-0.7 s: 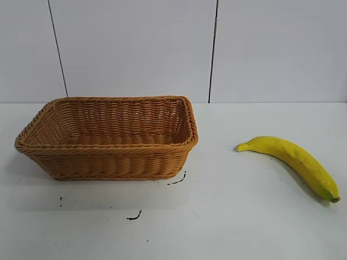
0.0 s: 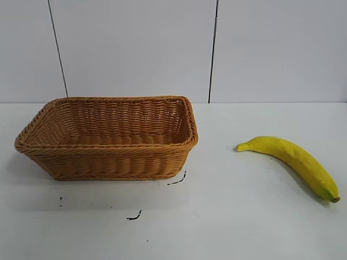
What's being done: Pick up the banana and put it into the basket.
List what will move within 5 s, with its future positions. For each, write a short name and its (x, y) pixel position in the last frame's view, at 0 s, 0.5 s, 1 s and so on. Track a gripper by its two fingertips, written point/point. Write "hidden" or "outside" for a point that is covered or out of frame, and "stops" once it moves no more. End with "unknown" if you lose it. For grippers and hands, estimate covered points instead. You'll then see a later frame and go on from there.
yellow banana: (296, 161) (296, 161) (296, 161) (296, 161) (296, 161) (296, 161) (300, 127) (307, 85) (244, 53) (145, 70) (107, 99)
black robot gripper: outside outside outside (298, 122)/(343, 112) (286, 143)/(330, 134) (274, 165)/(316, 155) (284, 136)/(315, 127) (298, 95)/(318, 87) (235, 64)/(254, 55) (137, 82)/(153, 72) (97, 114)/(113, 103)

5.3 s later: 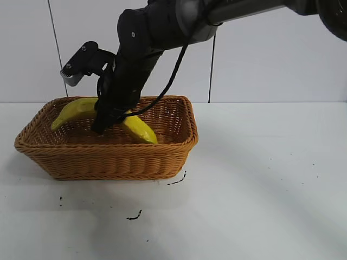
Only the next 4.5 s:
yellow banana: (107, 116) (113, 128) (115, 134) stops
black robot gripper: (98, 134)/(114, 121) (95, 116)/(127, 94) (130, 81)/(174, 67) (211, 56)/(259, 54) (266, 45)/(315, 46) outside outside outside outside outside

